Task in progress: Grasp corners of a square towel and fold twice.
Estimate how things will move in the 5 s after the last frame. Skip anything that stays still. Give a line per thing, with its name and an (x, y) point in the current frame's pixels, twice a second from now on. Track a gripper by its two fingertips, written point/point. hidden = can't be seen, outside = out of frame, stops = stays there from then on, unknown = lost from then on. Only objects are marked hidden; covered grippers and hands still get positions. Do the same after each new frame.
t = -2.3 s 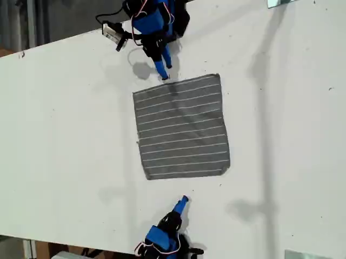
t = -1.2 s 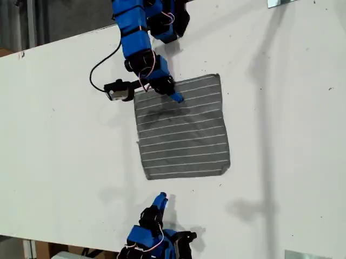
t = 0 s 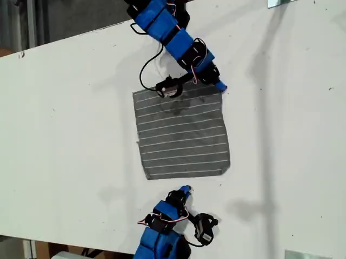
gray striped towel: (182, 128) (181, 130) (181, 132) (181, 132) (181, 132) (181, 132) (181, 132) (181, 132) (182, 133) (179, 134) (171, 134)
left gripper: (225, 89)/(215, 80) (216, 95)/(209, 88) (207, 100)/(204, 97) (206, 101)/(204, 98) (207, 101)/(204, 98) (207, 101)/(204, 98) (207, 101)/(204, 98) (207, 101)/(205, 98) (210, 100)/(207, 97) (201, 100)/(199, 97) (179, 100)/(177, 97)
right gripper: (189, 187)/(190, 193) (197, 182)/(196, 188) (204, 176)/(201, 183) (223, 169)/(218, 179) (227, 165)/(222, 176) (224, 165)/(220, 175) (220, 169)/(218, 175) (223, 166)/(221, 171) (225, 165)/(223, 169) (213, 169)/(211, 172) (189, 172)/(188, 175)

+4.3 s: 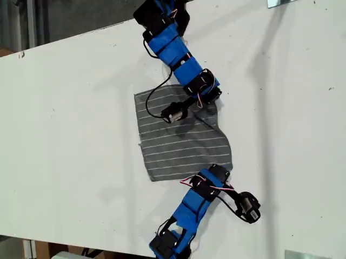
gray striped towel: (183, 133) (175, 134) (167, 134) (160, 136) (155, 140) (156, 139) (157, 139) (157, 139) (157, 139) (157, 137) (155, 123)
left gripper: (212, 100)/(209, 97) (189, 100)/(188, 97) (167, 101)/(166, 97) (149, 102)/(149, 99) (143, 104)/(143, 100) (151, 100)/(152, 97) (158, 98)/(159, 94) (166, 107)/(161, 93) (158, 109)/(153, 86) (155, 104)/(151, 90) (152, 89)/(153, 84)
right gripper: (224, 168)/(222, 171) (200, 171)/(199, 173) (176, 173)/(176, 176) (157, 176)/(157, 179) (147, 180)/(148, 184) (158, 178)/(159, 181) (168, 176)/(168, 180) (172, 173)/(171, 181) (170, 180)/(169, 191) (172, 184)/(171, 196) (173, 183)/(173, 194)

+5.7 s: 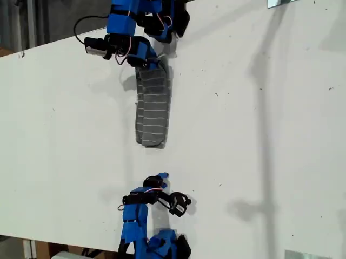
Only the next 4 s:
gray striped towel: (153, 103) (153, 111) (153, 120) (153, 125) (155, 129) stops
left gripper: (156, 66)/(157, 61) (150, 87)/(151, 83) (148, 115)/(148, 111) (153, 136)/(149, 130) (157, 128)/(151, 118) (159, 102)/(157, 87) (164, 86)/(168, 72) (167, 81)/(170, 68) (167, 79)/(168, 69)
right gripper: (167, 175)/(166, 186) (165, 182)/(166, 193) (162, 189)/(165, 199) (159, 190)/(163, 198) (157, 190)/(161, 197) (155, 190)/(160, 198) (156, 192)/(160, 200) (160, 194)/(163, 201) (162, 193)/(163, 201)

